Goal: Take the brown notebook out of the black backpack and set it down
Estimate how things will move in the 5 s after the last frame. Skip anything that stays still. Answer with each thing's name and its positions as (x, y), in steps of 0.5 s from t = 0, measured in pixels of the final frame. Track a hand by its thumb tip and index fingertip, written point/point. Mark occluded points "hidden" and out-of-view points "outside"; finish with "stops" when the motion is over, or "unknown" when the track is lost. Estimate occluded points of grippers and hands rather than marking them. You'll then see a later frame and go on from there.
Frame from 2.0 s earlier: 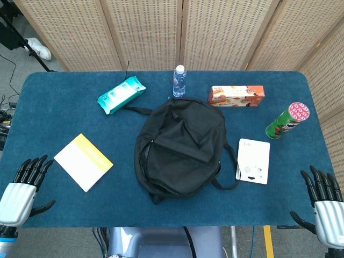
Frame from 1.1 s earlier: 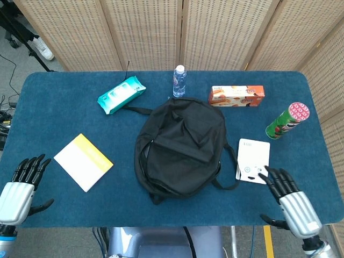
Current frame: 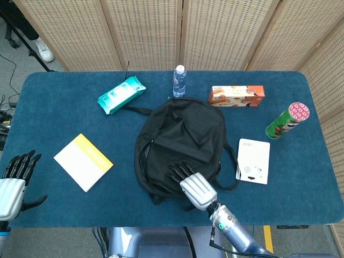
left robot hand: (47, 196)/(41, 154) (46, 195)/(40, 154) (58, 193)/(56, 153) (86, 189)/(94, 151) (117, 186)/(131, 151) (138, 189)/(151, 155) (144, 192)/(162, 156) (155, 186)/(171, 153) (167, 180)/(180, 150) (175, 173)/(184, 147) (181, 170)/(190, 145)
right robot hand: (184, 209)/(168, 175) (179, 190)/(171, 167) (180, 173)/(177, 155) (185, 152)/(183, 134) (191, 141)/(189, 124) (193, 137)/(191, 120) (196, 132)/(195, 114) (192, 136)/(191, 118) (189, 140)/(187, 123) (187, 143)/(185, 126) (186, 145)/(184, 127)

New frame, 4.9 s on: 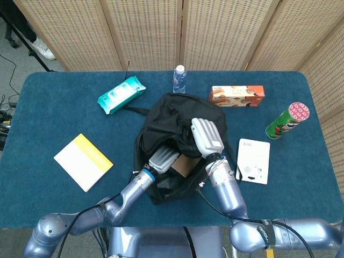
brown spiral notebook: (183, 154) (185, 153) (186, 152) (184, 145) (181, 144) (179, 144) (175, 147) (173, 150) (166, 151) (152, 144) (112, 126)
left robot hand: (181, 170)/(189, 145) (183, 168)/(192, 144) (184, 167)/(192, 144) (187, 161)/(190, 142) (185, 159)/(187, 140) (182, 159)/(185, 141) (176, 160)/(182, 146) (167, 163)/(177, 153) (154, 162)/(165, 151) (134, 154)/(147, 141) (97, 138)/(110, 124)
right robot hand: (186, 145)/(184, 127) (185, 145)/(183, 127) (188, 143)/(185, 125) (190, 141)/(188, 123) (190, 140)/(188, 122) (194, 138)/(192, 120) (203, 135)/(201, 117) (211, 128)/(211, 110) (215, 133)/(216, 114) (216, 141)/(216, 122) (212, 149)/(212, 130)

